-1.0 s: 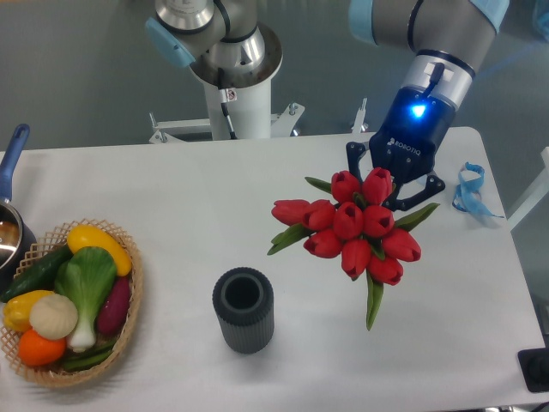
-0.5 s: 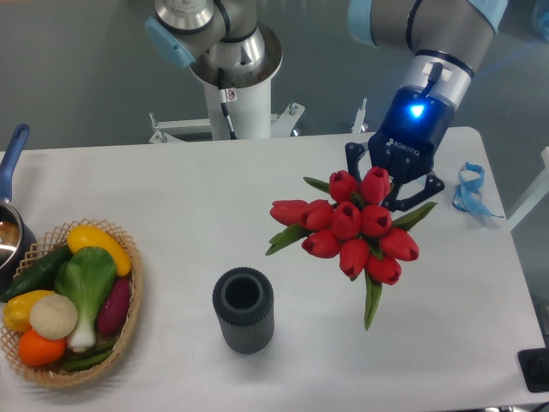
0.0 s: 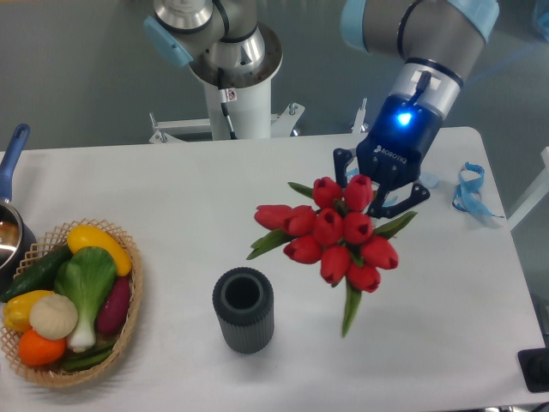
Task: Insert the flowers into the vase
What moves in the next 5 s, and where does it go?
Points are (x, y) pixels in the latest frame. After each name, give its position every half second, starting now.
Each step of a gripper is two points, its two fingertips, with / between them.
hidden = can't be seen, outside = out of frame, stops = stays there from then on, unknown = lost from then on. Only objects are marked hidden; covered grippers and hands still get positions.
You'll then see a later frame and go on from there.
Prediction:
red tulip bouquet: (334, 237) (297, 212) (226, 204) (199, 218) (208, 245) (225, 274) (228, 285) (228, 295) (225, 298) stops
gripper: (350, 239)/(341, 235) (310, 238)/(302, 231) (244, 242)/(237, 235) (220, 250)/(214, 242) (223, 265)/(217, 258) (235, 285)/(230, 278) (241, 300)/(234, 290) (258, 310)/(231, 276) (288, 298)/(249, 256) (382, 226)/(330, 203) (463, 163)/(405, 155)

